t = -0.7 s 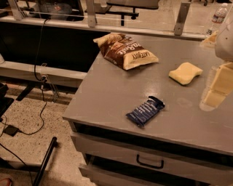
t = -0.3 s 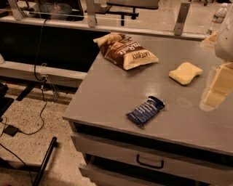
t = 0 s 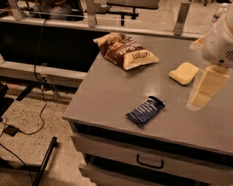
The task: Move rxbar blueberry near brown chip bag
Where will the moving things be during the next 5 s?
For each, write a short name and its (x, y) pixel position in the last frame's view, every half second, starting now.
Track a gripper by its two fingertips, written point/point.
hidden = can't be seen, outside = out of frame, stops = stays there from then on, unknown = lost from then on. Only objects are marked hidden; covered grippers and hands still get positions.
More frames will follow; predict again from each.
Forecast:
blue rxbar blueberry snack bar: (146, 111) (146, 111) (146, 111) (146, 111) (146, 111) (146, 111) (146, 111) (146, 111) (145, 113) (144, 116) (143, 114)
robot gripper with yellow fingers: (192, 108)/(191, 48) (172, 115)/(176, 62) (162, 124)/(167, 76) (158, 133)/(158, 87) (159, 137)/(147, 92) (160, 138)/(146, 92) (161, 138)/(145, 92) (162, 139)/(141, 91) (159, 137)/(140, 98) (152, 130)/(142, 107) (148, 122)/(141, 106)

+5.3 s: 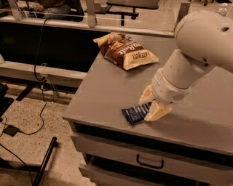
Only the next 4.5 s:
blue rxbar blueberry snack bar: (142, 112) (142, 102) (144, 88) (144, 71) (140, 57) (133, 46) (129, 41) (129, 45) stops
robot gripper with yellow fingers: (146, 120)/(141, 104) (146, 109)/(141, 95) (148, 94)/(143, 80) (148, 78)/(144, 64) (143, 63)/(140, 50) (136, 53)/(134, 39) (131, 48)/(130, 35) (132, 53)/(128, 30) (137, 63)/(131, 20) (153, 72)/(145, 28)

